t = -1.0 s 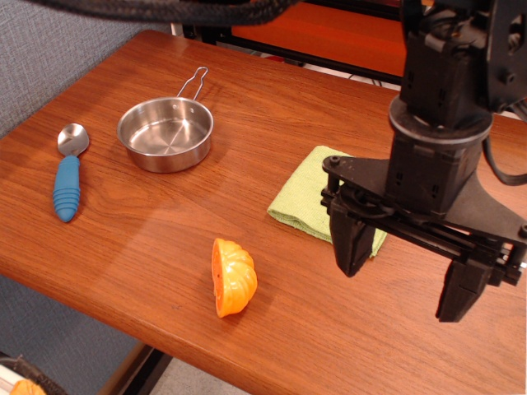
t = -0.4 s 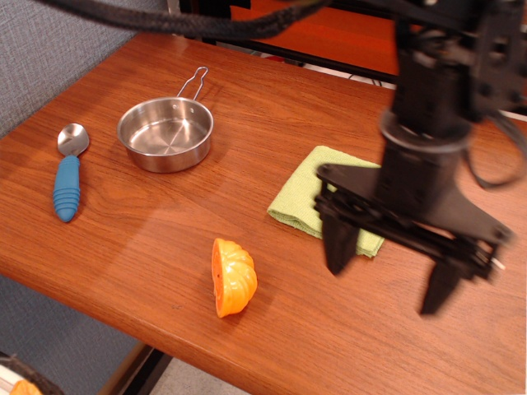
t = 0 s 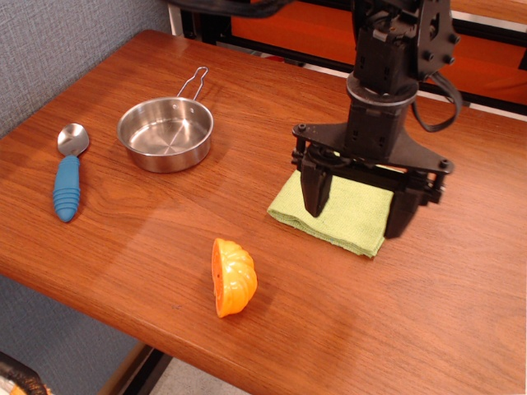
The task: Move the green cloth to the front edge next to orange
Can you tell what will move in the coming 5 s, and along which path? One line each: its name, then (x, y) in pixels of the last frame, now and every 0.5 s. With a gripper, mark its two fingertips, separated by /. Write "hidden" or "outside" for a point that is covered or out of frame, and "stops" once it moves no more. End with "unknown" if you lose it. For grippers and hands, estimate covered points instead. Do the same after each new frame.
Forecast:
green cloth: (343, 199) (343, 199) (343, 199) (343, 201) (354, 219) (386, 264) (418, 309) (415, 334) stops
black robot gripper: (315, 216)/(392, 237) (306, 187)/(370, 204) (295, 187)/(352, 202) (294, 195)/(351, 210) (305, 211)/(363, 228) (333, 254)/(396, 276) (361, 297)/(429, 323) (357, 312)/(428, 340) (369, 262)/(445, 289) (325, 209)/(399, 229) (261, 153)/(327, 167)

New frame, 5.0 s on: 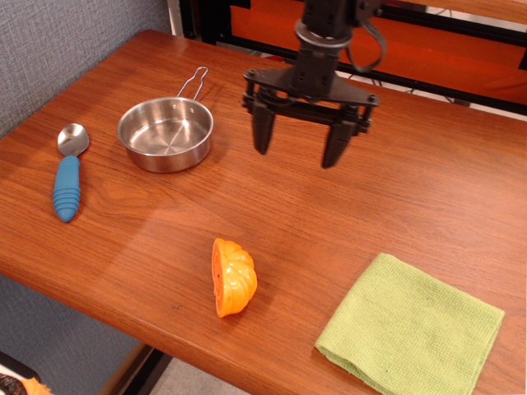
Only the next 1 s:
black robot gripper: (261, 153)/(327, 167) (197, 131)/(262, 139) (155, 114)/(226, 117)

